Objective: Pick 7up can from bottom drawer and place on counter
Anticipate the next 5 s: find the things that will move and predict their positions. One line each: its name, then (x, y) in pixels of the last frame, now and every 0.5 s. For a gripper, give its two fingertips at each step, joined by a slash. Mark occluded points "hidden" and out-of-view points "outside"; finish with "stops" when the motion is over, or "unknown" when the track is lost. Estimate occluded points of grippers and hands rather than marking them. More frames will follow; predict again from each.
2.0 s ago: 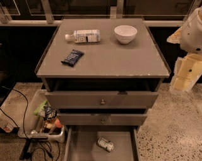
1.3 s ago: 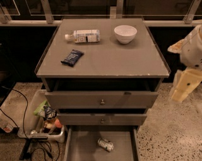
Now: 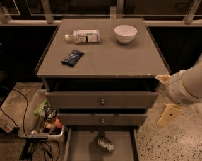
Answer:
robot gripper: (156, 77)/(159, 125) (144, 92)/(145, 137) (136, 105)/(133, 148) (133, 108)/(128, 148) (128, 111)/(123, 149) (124, 114)/(117, 149) (121, 118)/(114, 150) (118, 121)/(110, 152) (117, 122)/(109, 152) (118, 124)/(110, 153) (118, 127)/(110, 153)

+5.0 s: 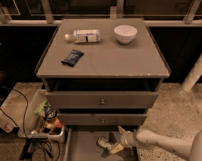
silver and green 7up can: (106, 144) (106, 144) (106, 144) (106, 144) (105, 144) (105, 144) (104, 145) (105, 144) (108, 142) (112, 140) (118, 135)
robot gripper: (118, 127)/(110, 153) (115, 130)/(109, 156) (112, 134)/(107, 160) (111, 135)/(105, 160) (109, 136)/(104, 158) (108, 138)/(103, 155) (107, 140)/(103, 152) (108, 139)/(104, 150) (111, 137)/(107, 149) (115, 134)/(112, 148) (120, 129)/(119, 143)

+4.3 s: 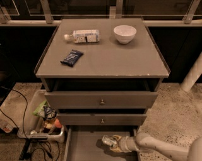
silver and green 7up can: (110, 141) (116, 136) (122, 132) (127, 127) (129, 123) (131, 117) (136, 106) (140, 89) (147, 68) (145, 65) (138, 55)
robot gripper: (113, 136)/(110, 149) (118, 131)/(117, 145) (124, 125)/(123, 140) (128, 120)/(128, 136) (130, 115)/(130, 132) (133, 109)/(132, 127) (137, 97)/(138, 117) (141, 79)/(142, 100) (148, 57)/(148, 80) (146, 55)/(146, 77) (141, 47)/(139, 67)

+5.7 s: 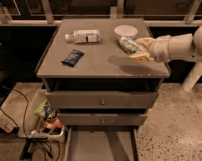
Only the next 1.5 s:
silver and green 7up can: (131, 47) (127, 50) (124, 50) (123, 49)
robot gripper: (135, 41)/(130, 57) (131, 44)/(125, 58) (129, 45)/(122, 58) (128, 45)/(122, 58)

